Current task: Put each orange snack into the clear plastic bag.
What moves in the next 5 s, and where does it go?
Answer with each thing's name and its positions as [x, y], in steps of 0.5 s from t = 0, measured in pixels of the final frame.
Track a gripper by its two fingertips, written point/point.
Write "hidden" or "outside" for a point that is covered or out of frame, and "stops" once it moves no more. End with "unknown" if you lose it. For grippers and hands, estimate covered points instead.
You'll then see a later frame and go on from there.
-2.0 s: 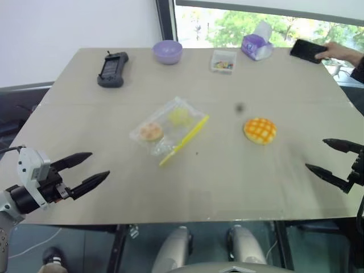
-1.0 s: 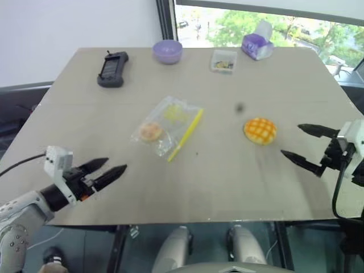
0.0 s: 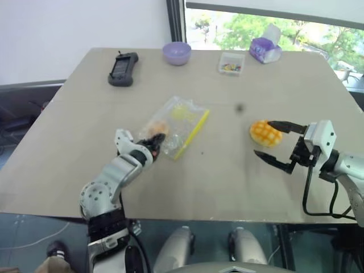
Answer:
clear plastic bag with yellow zipper: [175, 126] [180, 121] [187, 115] [190, 126] [189, 124] [184, 122] [182, 121] [188, 115] [188, 106] [186, 103] [189, 105]
orange crosshatched bun: [266, 133] [264, 133] [260, 130] stops
small round pale orange snack: [158, 130] [163, 125] [173, 118] [174, 129] [174, 124] [171, 122] [171, 121] [171, 120] [172, 115] stops
left gripper: [163, 134]/[165, 136] [167, 130]/[171, 132] [174, 119]/[177, 121] [174, 133]/[175, 134] [173, 127]/[174, 128] [164, 128]/[169, 134] [159, 130]/[169, 143] [166, 131]/[170, 133] [167, 120]/[168, 123] [170, 120]/[172, 122] [173, 123]/[175, 125]
right gripper: [267, 123]/[254, 150] [248, 118]/[234, 144] [219, 103]/[210, 127] [216, 108]/[211, 126] [215, 114]/[216, 122] [211, 116]/[213, 121] [207, 118]/[209, 122] [212, 114]/[212, 120] [211, 107]/[208, 114] [199, 105]/[197, 108] [198, 105]/[197, 108]

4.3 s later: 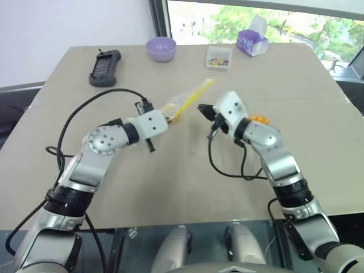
clear plastic bag with yellow zipper: [185, 102] [188, 104] [190, 106] [192, 107] [192, 108] [191, 107] [191, 106] [192, 107] [193, 107] [193, 107] [192, 111]
left gripper: [169, 119]/[171, 121] [172, 122]/[174, 124] [174, 124]/[176, 126] [177, 126]/[178, 129] stops
right gripper: [199, 105]/[197, 107] [199, 105]/[197, 108] [198, 105]/[197, 108] [201, 104]/[200, 106] [206, 103]/[205, 106] [211, 103]/[209, 106] [210, 104]/[208, 107] [206, 103]/[204, 106] [205, 103]/[203, 106] [204, 105]/[202, 108] [200, 114]/[198, 116]

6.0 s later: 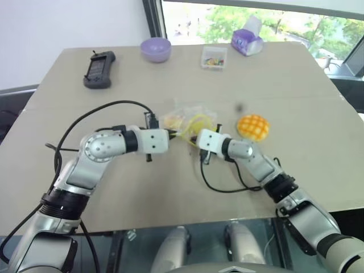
clear plastic bag with yellow zipper: [189, 124] [188, 121] [189, 119] [189, 118] [192, 115] [195, 111] [194, 111] [194, 113] [194, 114] [191, 118] [188, 123]
orange crosshatched bun: [253, 127] [253, 127] [253, 127] [253, 127] [254, 128] [255, 128] [244, 126] [226, 123] [208, 120] [198, 121] [190, 124]
left gripper: [177, 132]/[176, 135] [177, 129]/[177, 132] [179, 128]/[180, 132] [180, 128]/[181, 131] [179, 125]/[180, 128] [177, 123]/[178, 126] [178, 123]/[179, 127] [180, 126]/[182, 129] [183, 128]/[184, 130] [186, 132]/[187, 135] [187, 134]/[187, 137]
right gripper: [192, 138]/[191, 140] [196, 125]/[193, 134] [197, 117]/[193, 133] [198, 109]/[195, 133] [224, 113]/[215, 132] [250, 117]/[235, 131] [244, 119]/[232, 130] [226, 118]/[218, 128] [208, 118]/[204, 126] [196, 117]/[194, 125] [189, 119]/[189, 129]

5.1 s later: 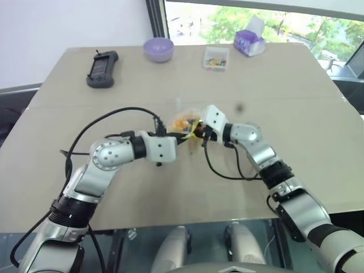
clear plastic bag with yellow zipper: [188, 123] [190, 122] [193, 119] [193, 118] [199, 111] [212, 92] [209, 120] [204, 124] [201, 122] stops
orange crosshatched bun: [189, 125] [193, 123] [196, 121] [197, 119] [204, 110] [216, 90] [215, 123] [214, 128] [209, 127] stops
small round pale orange snack: [179, 124] [174, 127] [173, 128] [173, 128] [181, 121] [195, 95] [194, 116] [190, 123] stops
left gripper: [187, 135]/[188, 138] [179, 125]/[180, 129] [177, 120]/[179, 123] [177, 119]/[180, 122] [177, 105]/[180, 108] [186, 90]/[187, 93] [186, 122]/[186, 125] [185, 125]/[185, 130] [187, 124]/[187, 129] [187, 126]/[188, 130] [188, 127]/[188, 131]
right gripper: [188, 120]/[188, 130] [206, 107]/[200, 123] [223, 110]/[216, 127] [216, 112]/[215, 122] [225, 97]/[226, 102] [243, 89]/[244, 93] [247, 124]/[243, 136] [220, 116]/[217, 135] [196, 120]/[195, 133] [191, 123]/[190, 134] [189, 125]/[189, 134]

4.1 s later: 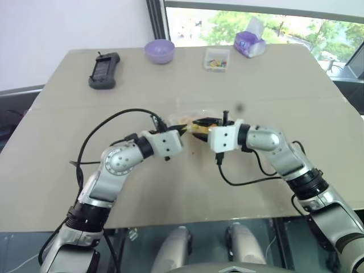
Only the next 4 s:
clear plastic bag with yellow zipper: [200, 122] [200, 122] [199, 122] [199, 122] [198, 122] [196, 123] [197, 121] [201, 133] [202, 133]
left gripper: [187, 125]/[187, 129] [188, 126]/[188, 130] [188, 128]/[188, 131] [188, 129]/[189, 132] [187, 130]/[188, 133] [182, 134]/[182, 138] [179, 130]/[180, 134] [182, 143]/[187, 161] [134, 143]/[151, 160]
right gripper: [192, 122]/[192, 134] [190, 124]/[190, 134] [189, 126]/[188, 134] [188, 127]/[188, 133] [192, 127]/[192, 132] [212, 124]/[212, 129] [231, 120]/[231, 124] [245, 132]/[241, 150] [276, 131]/[264, 155]

